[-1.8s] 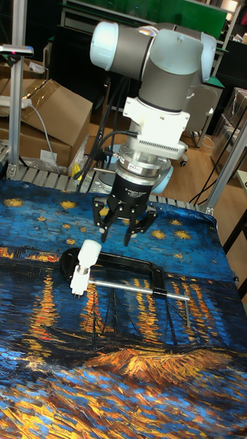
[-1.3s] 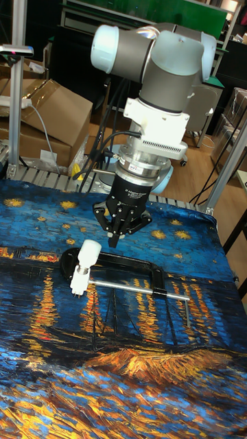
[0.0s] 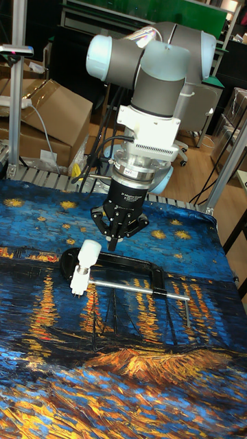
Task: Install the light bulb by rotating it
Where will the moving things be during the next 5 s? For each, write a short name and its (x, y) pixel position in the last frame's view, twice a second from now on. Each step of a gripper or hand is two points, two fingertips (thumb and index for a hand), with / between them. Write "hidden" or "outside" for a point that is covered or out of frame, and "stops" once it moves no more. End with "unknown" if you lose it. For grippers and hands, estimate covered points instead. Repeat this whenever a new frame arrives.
black two-finger gripper: (110, 250)/(113, 251) (111, 249)/(115, 249) (113, 247)/(117, 248) (108, 243)/(112, 243) (100, 234)/(104, 235) (96, 230)/(99, 230) (95, 230)/(99, 230) (90, 229)/(103, 230) (83, 229)/(103, 230) (77, 227)/(97, 229) (71, 224)/(91, 227)

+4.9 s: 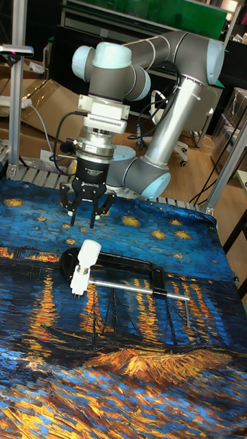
black two-finger gripper: (72, 225)/(91, 228) (72, 224)/(94, 227) (77, 228)/(99, 231) (81, 234)/(104, 237) (82, 238)/(106, 242) (81, 242)/(105, 246) (80, 246)/(104, 249) (80, 248)/(103, 251) (80, 250)/(102, 253) (80, 250)/(101, 253) (80, 249)/(100, 253)

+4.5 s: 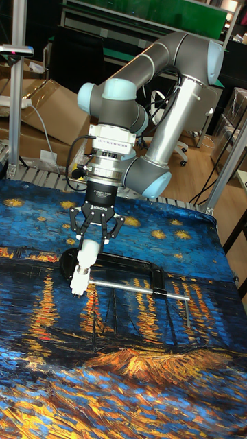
white light bulb: (88, 255) (87, 255) (86, 254) (94, 264) (99, 268) (99, 265) (101, 264) (103, 263) (110, 260) (111, 257) (110, 255)
black two-finger gripper: (80, 250)/(101, 253) (80, 249)/(100, 253) (79, 248)/(101, 250) (78, 246)/(101, 248) (85, 246)/(107, 247) (97, 246)/(118, 246) (99, 247)/(117, 243) (97, 247)/(112, 241) (97, 248)/(110, 241) (97, 249)/(110, 242) (98, 250)/(112, 243)
hand on the left: outside outside outside outside outside outside outside (110, 255)/(90, 258) (117, 255)/(98, 260) (120, 257)/(102, 263) (118, 261)/(102, 265)

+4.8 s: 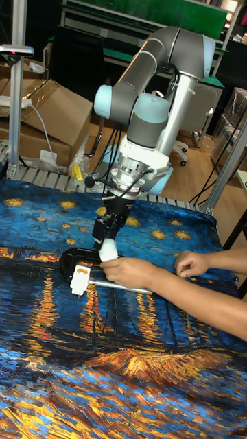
white light bulb: (109, 255) (112, 254) (114, 254) (115, 252) (106, 241) (96, 234) (94, 237) (93, 237) (92, 240) (91, 247) (89, 252)
black two-finger gripper: (97, 250)/(110, 242) (100, 250)/(114, 243) (103, 251)/(118, 244) (105, 249)/(120, 243) (95, 239)/(113, 236) (85, 231)/(104, 230) (83, 233)/(102, 233) (82, 233)/(102, 234) (82, 236)/(102, 238) (81, 242)/(101, 245) (79, 248)/(99, 251)
hand on the left: (118, 260)/(101, 265) (119, 262)/(104, 266) (120, 264)/(108, 267) (142, 275)/(131, 275) (199, 314)/(188, 313) (234, 344)/(225, 342) outside outside outside outside outside
hand on the right: (181, 275)/(179, 277) (181, 275)/(179, 277) (181, 275)/(179, 277) (181, 274)/(179, 277) (182, 276)/(179, 278) (188, 278)/(184, 279) outside outside outside outside outside

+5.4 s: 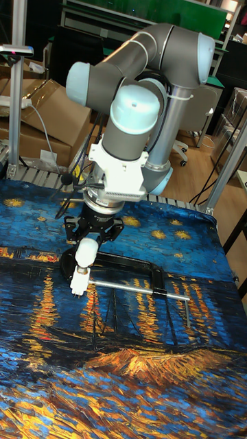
white light bulb: (86, 255) (86, 257) (85, 259) (85, 260) (85, 260) (85, 260) (86, 260) stops
black two-finger gripper: (76, 251)/(96, 253) (75, 253)/(96, 256) (75, 256)/(96, 257) (75, 258)/(96, 258) (75, 258)/(96, 258) (75, 258)/(95, 257) (76, 259)/(95, 256) (77, 260)/(96, 256) (78, 263)/(94, 255) (80, 265)/(93, 254) (81, 267)/(92, 253)

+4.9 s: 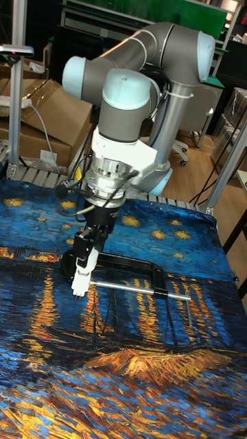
white light bulb: (86, 262) (86, 262) (86, 262) (86, 262) (86, 263) (86, 264) (85, 264) (85, 262) (85, 261) (83, 261) (80, 261)
white plug-in bulb socket: (81, 282) (81, 282) (81, 282) (81, 282) (81, 282) (81, 283) (81, 283) (81, 281) (80, 280) (78, 279) (75, 279)
black C-clamp: (124, 277) (124, 277) (124, 277) (124, 277) (124, 277) (124, 277) (124, 277) (124, 276) (125, 280) (124, 284) (122, 289)
black two-finger gripper: (81, 267)/(92, 253) (81, 266)/(91, 252) (82, 265)/(90, 251) (82, 265)/(90, 251) (83, 266)/(91, 252) (83, 267)/(91, 253) (83, 267)/(91, 254) (80, 265)/(93, 254) (78, 263)/(94, 256) (75, 262)/(93, 258) (71, 262)/(92, 260)

